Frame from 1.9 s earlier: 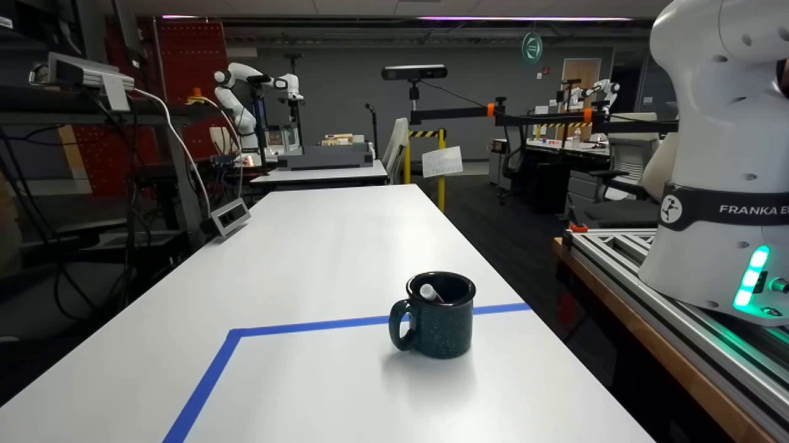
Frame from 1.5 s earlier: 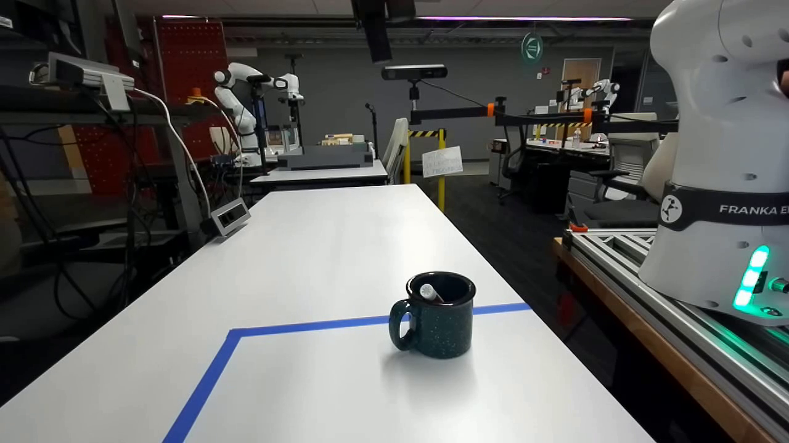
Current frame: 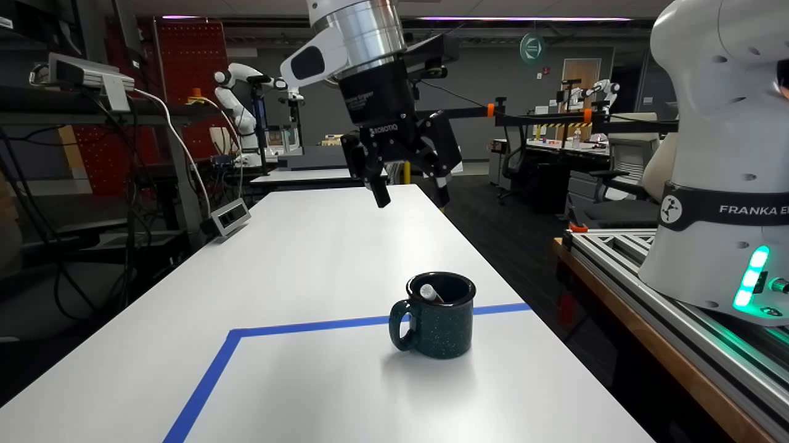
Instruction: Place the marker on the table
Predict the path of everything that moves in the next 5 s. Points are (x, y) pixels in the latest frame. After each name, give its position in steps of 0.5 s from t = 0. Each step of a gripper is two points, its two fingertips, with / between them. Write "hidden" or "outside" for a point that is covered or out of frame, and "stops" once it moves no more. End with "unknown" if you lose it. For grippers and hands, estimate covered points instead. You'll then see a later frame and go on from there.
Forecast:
white marker with orange cap: (435, 303) (435, 303) (435, 303) (435, 303) (435, 303) (435, 303) (435, 303) (434, 303) (434, 303) (427, 286) (405, 253)
gripper: (385, 205)/(440, 204) (395, 220)/(451, 220) (399, 227)/(454, 226) (413, 260)/(467, 262) (409, 271)/(460, 280) (420, 280)/(447, 286) (413, 282)/(439, 289) (412, 287)/(434, 294) (416, 290)/(428, 293) (409, 278)/(421, 281) (398, 222)/(410, 223)

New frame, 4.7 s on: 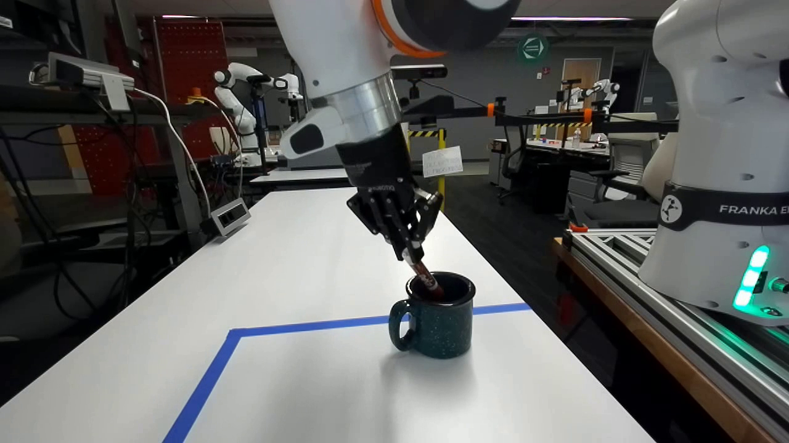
white marker with orange cap: (422, 273) (391, 236) (360, 199) (349, 255) (340, 308) (342, 335) (348, 362) (362, 378) (368, 388) (373, 396) (372, 395)
gripper: (403, 257)/(415, 258) (384, 190)/(397, 191) (344, 182)/(357, 184) (322, 247)/(335, 251) (327, 299)/(342, 302) (325, 333)/(340, 336) (339, 375)/(356, 377) (350, 394)/(368, 394) (361, 404)/(389, 403) (373, 394)/(445, 387) (399, 354)/(476, 358)

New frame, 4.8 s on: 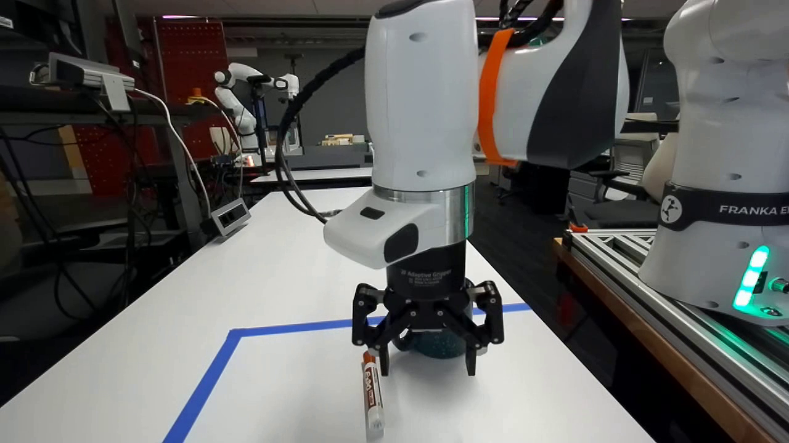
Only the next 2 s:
gripper: (386, 371)/(464, 369) (403, 331)/(478, 343) (409, 291)/(468, 313) (421, 269)/(459, 298) (421, 268)/(455, 297)

